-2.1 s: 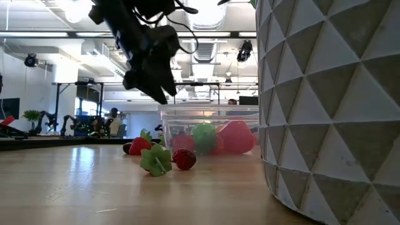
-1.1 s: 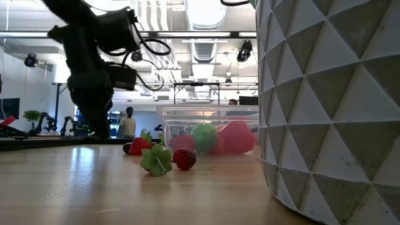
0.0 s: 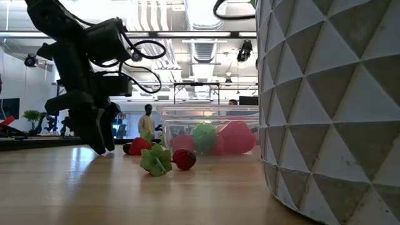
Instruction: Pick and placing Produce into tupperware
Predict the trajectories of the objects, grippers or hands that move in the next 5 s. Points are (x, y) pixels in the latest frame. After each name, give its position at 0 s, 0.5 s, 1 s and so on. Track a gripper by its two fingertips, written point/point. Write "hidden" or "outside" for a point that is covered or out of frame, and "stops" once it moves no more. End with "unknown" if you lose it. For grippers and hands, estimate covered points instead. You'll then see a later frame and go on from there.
robot's left gripper: (112, 149)/(104, 152) (114, 148)/(106, 151) (119, 146)/(112, 149) (122, 145)/(115, 148) (121, 145)/(114, 148) (121, 146)/(114, 148) (121, 146)/(114, 148) (121, 146)/(114, 148) (121, 146)/(114, 148) (123, 145)/(116, 147) (124, 144)/(118, 146)
robot's right gripper: (305, 166)/(298, 170) (294, 162)/(286, 156) (292, 174)/(276, 161) (281, 169)/(268, 158) (273, 166)/(266, 159) (267, 175)/(262, 169) (273, 175)/(269, 170) (270, 174)/(267, 170) (273, 166)/(272, 165) (266, 106)/(266, 108) (240, 108)/(242, 116)

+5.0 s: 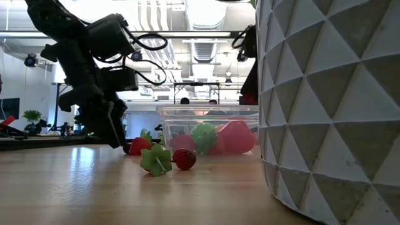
dark red grape: (128, 148) (128, 148) (128, 148) (128, 148) (126, 146) (161, 104) (184, 110) (179, 133) (175, 133) stops
small red fruit: (249, 99) (217, 146) (217, 146) (217, 146) (217, 146) (217, 146) (217, 146) (217, 146) hidden hidden hidden
robot's left gripper: (124, 144)/(118, 146) (130, 141)/(125, 142) (130, 149)/(123, 152) (133, 153)/(127, 156) (132, 152)/(130, 154) (155, 111)/(154, 112) (192, 101)/(194, 99) (180, 97)/(187, 82) (103, 137)/(95, 137) (90, 152)/(81, 154) (93, 146)/(87, 151)
robot's right gripper: (240, 108)/(242, 116) (254, 105)/(257, 110) (264, 111)/(268, 115) (263, 112)/(268, 115) (266, 116)/(270, 118) (273, 118)/(276, 119) (315, 101)/(316, 103) (323, 96)/(323, 99) (321, 117)/(323, 127) (312, 130)/(319, 136) (289, 122)/(298, 128)

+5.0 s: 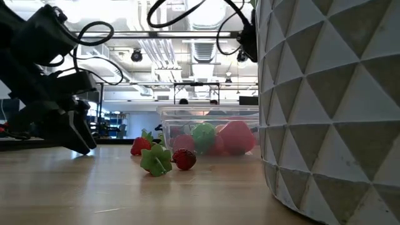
dark red berry: hidden hidden hidden hidden hidden hidden hidden hidden hidden (249, 130) (253, 94)
robot's right gripper: (289, 122)/(298, 128) (271, 129)/(289, 139) (270, 136)/(308, 145) (251, 139)/(292, 150) (259, 153)/(300, 163) (256, 170)/(297, 181) (239, 166)/(278, 178) (248, 170)/(274, 178) (255, 173)/(270, 177) (244, 160)/(257, 164) (242, 94)/(252, 97)

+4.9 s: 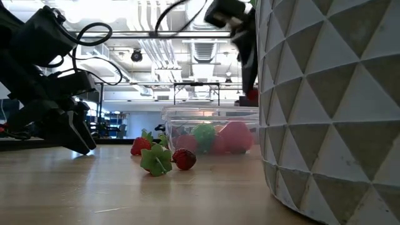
clear plastic container: (214, 131) (214, 131) (214, 131) (214, 131) (214, 131) (214, 131) (214, 131) (214, 131) (214, 131) (198, 130) (188, 133)
strawberry with green leaves: (141, 145) (141, 145) (141, 145) (141, 145) (141, 145) (142, 145) (150, 114) (161, 102) (175, 134) (167, 140) (159, 141)
dark red berry: (253, 94) hidden hidden hidden hidden (238, 150) (238, 150) (238, 150) (238, 150) (221, 148) (202, 151)
large red pomegranate: (236, 137) (236, 137) (236, 137) (236, 137) (236, 137) (236, 137) (236, 137) (236, 137) (236, 137) (225, 134) (216, 137)
round green fruit: (204, 137) (204, 137) (204, 137) (204, 137) (204, 137) (204, 137) (204, 137) (204, 137) (206, 137) (194, 135) (185, 137)
robot's left gripper: (92, 147)/(86, 151) (94, 146)/(88, 149) (122, 133)/(118, 133) (145, 141)/(146, 139) (140, 150)/(142, 148) (141, 153)/(142, 152) (144, 125)/(144, 123) (170, 103)/(167, 102) (183, 101)/(178, 102) (154, 113)/(151, 117) (154, 101)/(153, 104)
robot's right gripper: (245, 109)/(256, 113) (206, 101)/(219, 108) (237, 89)/(254, 93) (279, 87)/(297, 85) (301, 100)/(320, 98) (301, 106)/(321, 105) (300, 107)/(320, 106) (301, 109)/(320, 108) (303, 111)/(323, 110) stops

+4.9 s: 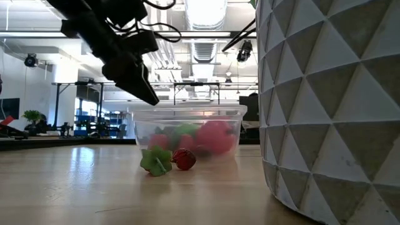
clear plastic container: (188, 133) (188, 133) (194, 133) (200, 133) stops
strawberry with green leaves: (159, 141) (159, 141) (166, 141) (173, 142) stops
dark red berry: (202, 151) (202, 151) (213, 153) (223, 154) (227, 154) stops
large red pomegranate: (216, 137) (216, 137) (223, 137) (231, 137) stops
round green fruit: (185, 137) (185, 137) (192, 137) (199, 137) stops
robot's left gripper: (158, 101)/(156, 103) (147, 115)/(146, 120) (163, 119)/(161, 120) (151, 126)/(145, 128) (153, 122)/(146, 124) (130, 120)/(126, 121) (128, 119)/(125, 119) (124, 122)/(119, 122) (120, 124)/(114, 125) stops
robot's right gripper: (301, 112)/(320, 111) (301, 112)/(319, 111) (297, 111)/(315, 111) (299, 113)/(316, 112) (283, 113)/(301, 116) (231, 120)/(249, 131) (211, 130)/(233, 140) (208, 143)/(233, 151) (210, 145)/(234, 151) (214, 147)/(232, 151) (214, 142)/(230, 146)

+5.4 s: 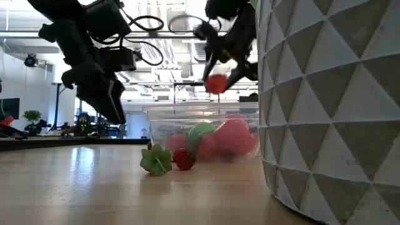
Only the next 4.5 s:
dark red grape: (152, 147) (152, 147) (152, 147) (152, 147) (152, 147) (152, 147) (150, 146) (147, 145) (145, 130) (168, 95)
round red fruit: (216, 84) (219, 98) (225, 117) stops
robot's left gripper: (125, 122)/(119, 122) (128, 122)/(122, 123) (128, 123)/(122, 124) (135, 118)/(131, 119) (144, 128)/(138, 129) (154, 145)/(144, 152) (160, 149)/(152, 155) (157, 149)/(153, 153) (148, 131)/(145, 133) (175, 81)/(173, 81)
robot's right gripper: (205, 90)/(220, 101) (200, 92)/(221, 106) (195, 84)/(220, 102) (218, 51)/(235, 70) (253, 38)/(265, 62) (266, 35)/(275, 63) (263, 38)/(271, 66) stops

